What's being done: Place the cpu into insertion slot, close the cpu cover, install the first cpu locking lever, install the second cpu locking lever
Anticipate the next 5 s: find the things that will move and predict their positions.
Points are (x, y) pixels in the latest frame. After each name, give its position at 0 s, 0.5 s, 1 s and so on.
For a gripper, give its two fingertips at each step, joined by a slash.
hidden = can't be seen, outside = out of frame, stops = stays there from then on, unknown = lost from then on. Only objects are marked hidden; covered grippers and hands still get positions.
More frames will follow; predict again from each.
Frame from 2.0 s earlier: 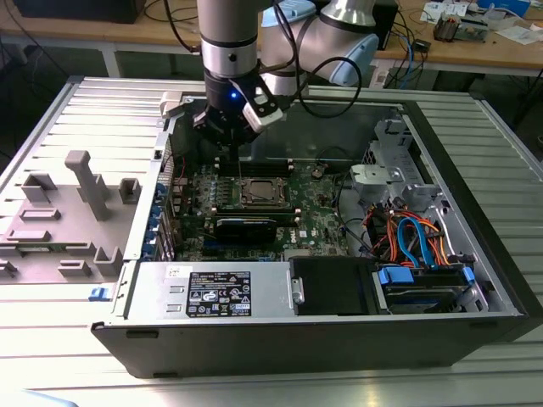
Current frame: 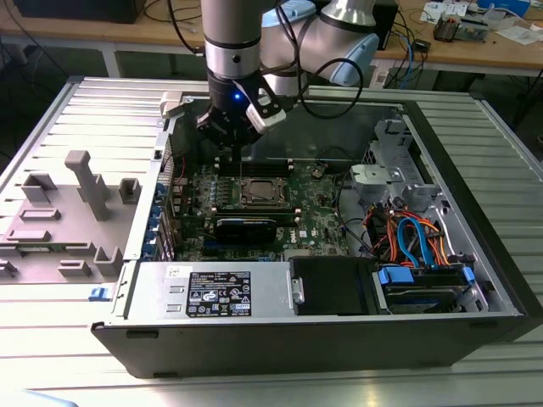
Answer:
first metal cpu locking lever: (240, 165) (241, 165) (250, 167) (256, 169) stops
gripper: (237, 161)/(237, 161) (238, 161)/(238, 161) (239, 161)/(239, 161) (239, 161)/(239, 161) (240, 161)/(240, 161) (241, 162)/(240, 162) (241, 162)/(241, 162) (242, 162)/(242, 162) (243, 162)/(243, 163) (245, 166)/(245, 166) (245, 168)/(245, 168)

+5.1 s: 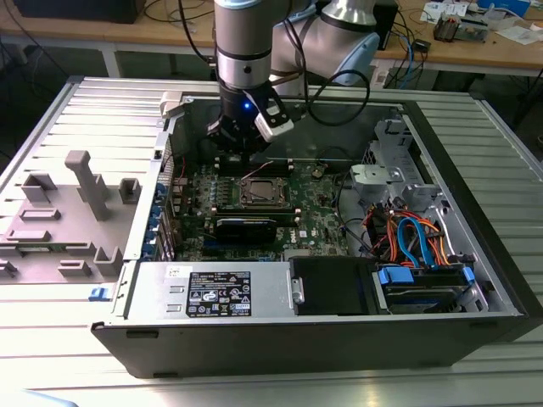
gripper: (246, 168)/(245, 168) (246, 167)/(246, 167) (247, 168)/(247, 168) (248, 170)/(248, 170) (251, 172)/(251, 172) (255, 173)/(254, 173) (258, 174)/(257, 174) (262, 176)/(261, 176) (264, 177)/(264, 177) stops

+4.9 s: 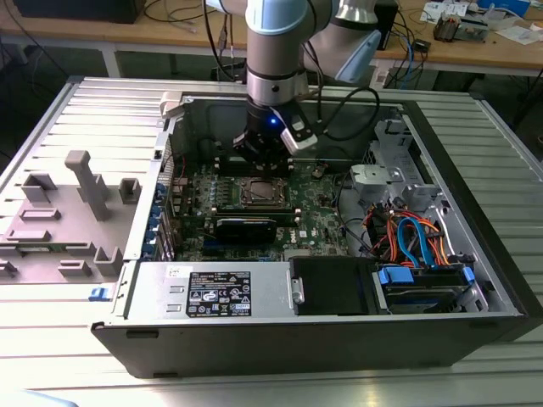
gripper: (266, 178)/(266, 178) (270, 179)/(269, 179) (273, 179)/(273, 179) (274, 179)/(274, 179) (275, 175)/(274, 175) (275, 174)/(275, 174) (275, 180)/(275, 180) (276, 184)/(275, 184) (276, 186)/(275, 186) stops

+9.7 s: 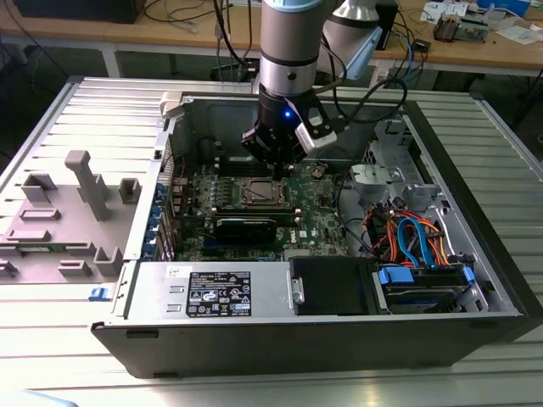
gripper: (278, 179)/(277, 179) (278, 181)/(278, 181) (278, 184)/(278, 184) (278, 186)/(278, 186) (279, 188)/(278, 188) (278, 190)/(277, 190) (276, 195)/(275, 195) (274, 197)/(273, 197) (273, 198)/(272, 199) (271, 199)/(271, 199) (269, 200)/(268, 200)

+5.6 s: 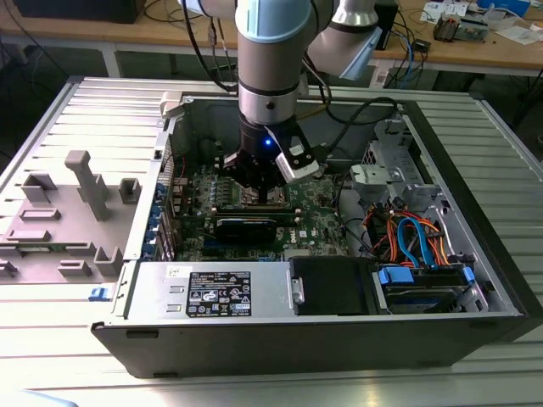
gripper: (263, 201)/(263, 201) (261, 202)/(261, 202) (260, 203)/(260, 203) (259, 204)/(258, 204) (257, 205)/(257, 205) (255, 205)/(255, 205) (254, 206)/(253, 206) (251, 206)/(251, 206) (246, 206)/(246, 206) stops

